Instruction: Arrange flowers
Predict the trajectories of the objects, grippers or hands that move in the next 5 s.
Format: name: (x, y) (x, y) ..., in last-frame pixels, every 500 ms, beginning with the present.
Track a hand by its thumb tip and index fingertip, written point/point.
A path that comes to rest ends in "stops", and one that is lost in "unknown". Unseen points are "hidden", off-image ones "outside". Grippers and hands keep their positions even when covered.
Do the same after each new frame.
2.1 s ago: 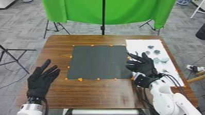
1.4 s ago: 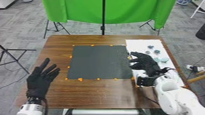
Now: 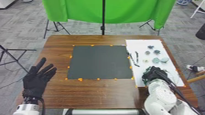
green leafy sprig: (148, 74) (148, 74) (143, 72) (113, 66) (91, 65) (83, 68) stops
left black-gloved robot hand: (33, 67)/(44, 58) (33, 67)/(44, 59) (32, 67)/(43, 59) (31, 66)/(43, 57) (32, 62)/(44, 53) (33, 58)/(45, 48) (32, 60)/(43, 51) (28, 68)/(40, 59) (28, 71)/(41, 62) (30, 71)/(42, 62) (30, 71)/(42, 62)
right black-gloved robot hand: (145, 76)/(150, 70) (145, 73)/(147, 68) (141, 71)/(144, 64) (111, 63)/(113, 56) (90, 62)/(90, 55) (80, 65)/(80, 59) (80, 67)/(83, 58) (97, 60)/(107, 50) (147, 60)/(158, 53) (165, 68)/(175, 62) (168, 75)/(174, 70)

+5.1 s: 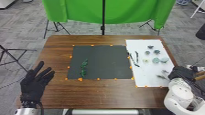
thin branching sprig with buds: (167, 77) (141, 69) (105, 66) (96, 69) stops
left black-gloved robot hand: (30, 71)/(42, 62) (30, 70)/(42, 61) (30, 68)/(42, 60) (32, 66)/(44, 57) (34, 64)/(46, 56) (35, 64)/(46, 56) (33, 66)/(44, 58) (29, 68)/(42, 60) (31, 69)/(43, 60) stops
right black-gloved robot hand: (169, 77)/(173, 71) (141, 69)/(145, 62) (106, 64)/(108, 57) (97, 66)/(98, 60) (96, 67)/(97, 61) (95, 66)/(96, 60) (103, 59)/(109, 52) (141, 51)/(152, 46) (138, 55)/(145, 50) (134, 57)/(139, 51) (132, 58)/(135, 53)

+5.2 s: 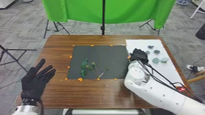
dark forked stem: (134, 59) (136, 53) (115, 69) (114, 69) (113, 70) (113, 70) (113, 70) (113, 70) hidden (113, 70) (113, 70)
left black-gloved robot hand: (32, 68)/(44, 60) (30, 69)/(42, 60) (32, 68)/(43, 60) (31, 69)/(43, 60) (31, 69)/(42, 60) (28, 69)/(39, 60) (27, 69)/(39, 60) (28, 69)/(39, 61) (28, 69)/(40, 61) (29, 61)/(41, 52) (29, 59)/(40, 49)
right black-gloved robot hand: (131, 59)/(133, 53) (132, 50)/(137, 44) (112, 67)/(115, 61) (113, 66)/(119, 59) (120, 60)/(129, 52) (142, 53)/(150, 46) (141, 62)/(146, 57) (134, 60)/(137, 54) (90, 55)/(90, 47) (77, 60)/(75, 53) (72, 65)/(69, 59)

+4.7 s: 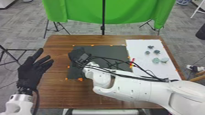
round light blue flower: (156, 60) (156, 60) (156, 60) (156, 60) (156, 60) hidden hidden (120, 55) hidden hidden hidden
left black-gloved robot hand: (30, 57)/(42, 49) (28, 59)/(40, 50) (29, 63)/(40, 54) (28, 67)/(40, 59) (28, 71)/(39, 63) (28, 72)/(39, 63) (28, 72)/(39, 63) (27, 72)/(39, 63) (30, 67)/(42, 58) (32, 60)/(44, 51) (33, 60)/(45, 51)
right black-gloved robot hand: (72, 61)/(70, 55) (71, 67)/(69, 62) (71, 69)/(72, 59) (109, 62)/(113, 54) (147, 54)/(154, 48) (153, 62)/(158, 55) (153, 62)/(156, 57) (121, 56)/(123, 50) (96, 52)/(96, 45) (85, 55)/(82, 48) (86, 56)/(83, 48)

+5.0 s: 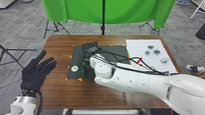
pale blue oval flower bud: (165, 60) (165, 60) hidden hidden hidden (114, 51) hidden hidden hidden (92, 64) (92, 64)
left black-gloved robot hand: (33, 60)/(45, 51) (31, 67)/(43, 59) (32, 69)/(43, 61) (33, 70)/(44, 62) (33, 71)/(44, 62) (33, 70)/(43, 62) (33, 69)/(44, 61) (34, 68)/(44, 60) (35, 68)/(45, 60) (34, 70)/(45, 62) (34, 71)/(44, 63)
right black-gloved robot hand: (86, 56)/(83, 48) (83, 47)/(90, 38) (148, 42)/(156, 36) (159, 58)/(166, 52) (162, 63)/(166, 57) (123, 55)/(126, 49) (95, 59)/(96, 52) (89, 63)/(88, 56) (89, 63)/(88, 55) (103, 56)/(105, 47) (125, 47)/(130, 40)

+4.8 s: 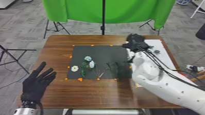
small grey-purple flower: (147, 53) hidden hidden hidden (115, 55) (103, 65) (102, 66) stops
dark blue-green flower: (157, 52) hidden hidden hidden (157, 52) (157, 52) (157, 52) (157, 52) hidden hidden (149, 51)
right black-gloved robot hand: (123, 46)/(128, 38) (129, 49)/(134, 42) (135, 52)/(139, 45) (142, 55)/(144, 49) (116, 56)/(117, 49) (104, 65)/(105, 57) (107, 60)/(109, 52) (133, 51)/(138, 44) (150, 50)/(157, 44) (154, 53)/(157, 47) (147, 53)/(150, 47)

